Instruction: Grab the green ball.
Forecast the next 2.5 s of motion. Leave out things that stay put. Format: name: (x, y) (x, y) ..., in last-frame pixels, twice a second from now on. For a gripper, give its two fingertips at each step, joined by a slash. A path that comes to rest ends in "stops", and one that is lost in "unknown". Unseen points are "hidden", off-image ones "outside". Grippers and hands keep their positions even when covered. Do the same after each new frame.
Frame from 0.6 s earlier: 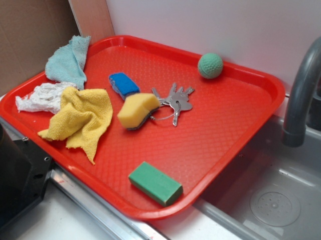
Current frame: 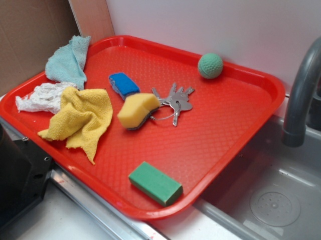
robot's right gripper: outside outside outside/(146, 5) (186, 37)/(207, 55) (202, 57)/(225, 72) (193, 63)/(207, 73)

